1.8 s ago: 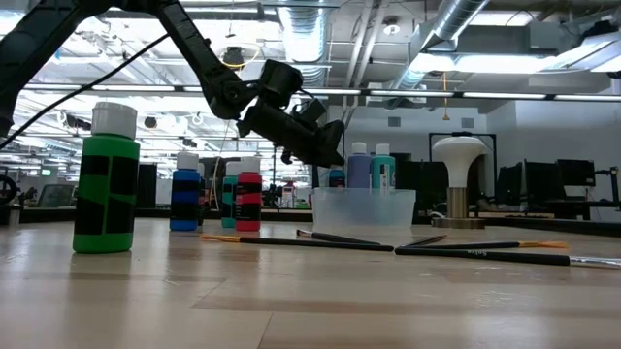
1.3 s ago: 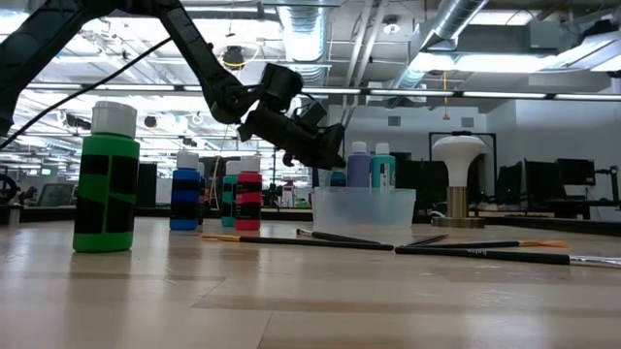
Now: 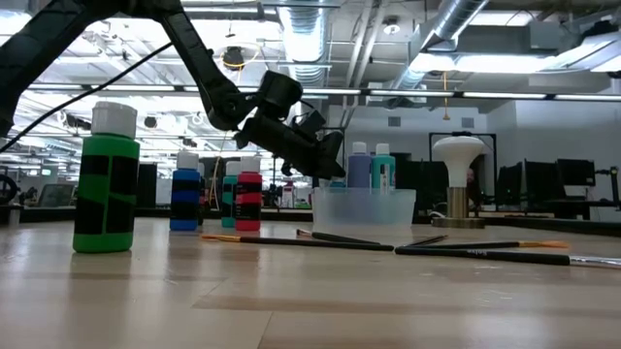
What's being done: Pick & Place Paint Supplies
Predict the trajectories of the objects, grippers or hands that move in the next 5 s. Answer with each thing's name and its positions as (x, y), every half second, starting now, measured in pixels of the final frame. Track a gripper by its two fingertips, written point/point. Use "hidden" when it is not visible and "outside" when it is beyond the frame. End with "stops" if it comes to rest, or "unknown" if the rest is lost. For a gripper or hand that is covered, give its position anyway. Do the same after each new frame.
robot's left gripper: (343, 175)/(343, 174) (337, 171)/(346, 169) (317, 111)/(331, 102) (237, 67)/(253, 53) (195, 118)/(210, 115) (191, 149)/(205, 147) (191, 152)/(202, 152) (190, 163)/(199, 163) (193, 166)/(198, 165) (187, 172)/(192, 172) (193, 173)/(196, 173)

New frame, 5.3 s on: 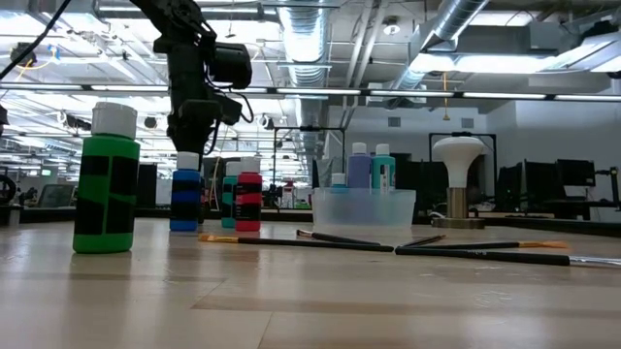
black paint bottle: (197, 195) (197, 195) (214, 171) (245, 138) (288, 132) (318, 140) (325, 155) (331, 168) (329, 177) (327, 186) (326, 193)
robot's left gripper: (194, 173)/(195, 173) (195, 173)/(195, 173) (210, 157)/(210, 157) (246, 113)/(246, 113) (299, 113)/(299, 113) (324, 121)/(324, 121) (332, 133)/(332, 133) (334, 147)/(334, 147) (331, 162)/(331, 162) (328, 170)/(328, 170) (329, 171)/(329, 171)

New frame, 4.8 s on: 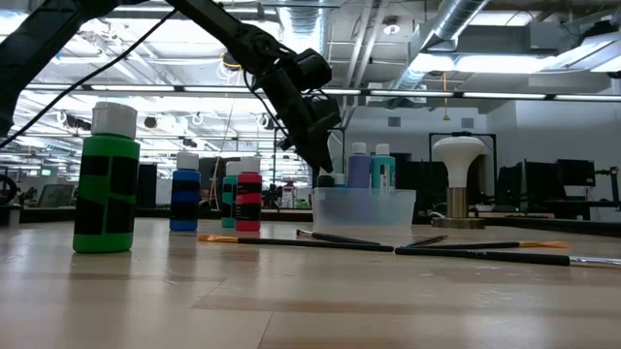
robot's left gripper: (329, 171)/(329, 171) (329, 170)/(330, 170) (322, 146)/(327, 145) (280, 56)/(289, 46) (265, 20)/(272, 5) (272, 69)/(281, 53) (251, 95)/(259, 78) (240, 135)/(247, 123) (232, 161)/(238, 155) (236, 171)/(241, 168) (238, 175)/(238, 175)
robot's right gripper: outside outside outside outside outside (477, 34)/(477, 35) (483, 66)/(483, 67) (484, 95)/(484, 95) stops

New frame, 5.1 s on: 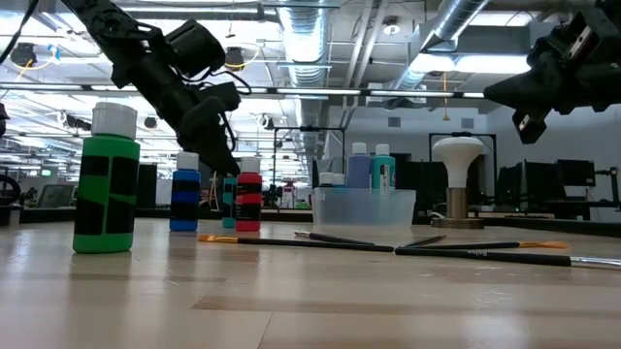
teal paint bottle with black tape: (233, 195) (253, 161) (281, 114) (311, 110) (342, 142) (351, 163) (351, 178) (347, 183) (343, 189) (339, 197) (339, 197)
robot's left gripper: (238, 175)/(238, 175) (256, 144)/(256, 144) (285, 84)/(285, 84) (320, 91)/(320, 91) (350, 121)/(350, 121) (358, 146)/(358, 146) (355, 165)/(355, 165) (353, 163)/(353, 163) (348, 168)/(348, 168) (343, 175)/(343, 175) (343, 176)/(344, 176)

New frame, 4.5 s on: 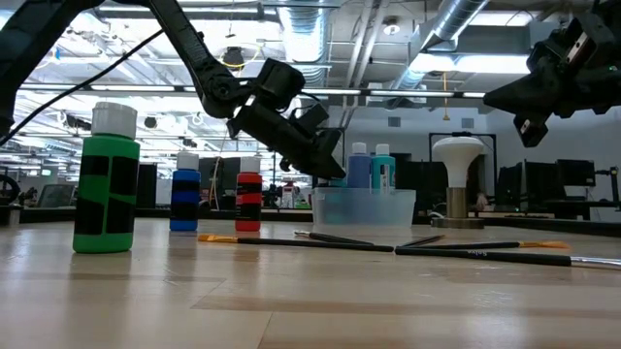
dark blue paint bottle with black tape: (185, 192) (185, 192) (185, 192) (185, 192) (185, 192) (185, 192) (185, 192) (186, 190) (189, 186) (192, 182) (211, 171)
robot's left gripper: (343, 175)/(343, 175) (343, 176)/(344, 176) (346, 171)/(346, 171) (347, 174)/(347, 174) (347, 174)/(349, 173) (329, 123)/(337, 118) (239, 71)/(244, 56) (196, 154)/(201, 144) (193, 159)/(195, 154) (193, 163)/(193, 163) (218, 135)/(218, 135)
robot's right gripper: (483, 102)/(483, 102) (483, 102)/(483, 102) (483, 102)/(483, 102) (484, 104)/(483, 105) (484, 104)/(483, 105) (483, 104)/(483, 104) (484, 106)/(483, 106) (482, 111)/(482, 112) stops

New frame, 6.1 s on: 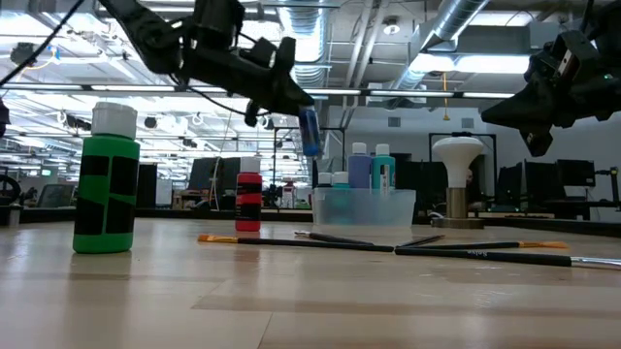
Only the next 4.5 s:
dark blue paint bottle with black tape: (309, 126) (326, 146) (328, 160) (327, 174) (328, 186) (327, 191) (327, 196) stops
robot's left gripper: (313, 102)/(313, 102) (337, 125)/(337, 125) (334, 138)/(334, 138) (337, 146)/(337, 146) (337, 165)/(337, 165) (335, 168)/(337, 167) (327, 132)/(333, 127) (265, 77)/(269, 58) (258, 147)/(261, 140) (252, 163)/(254, 159)

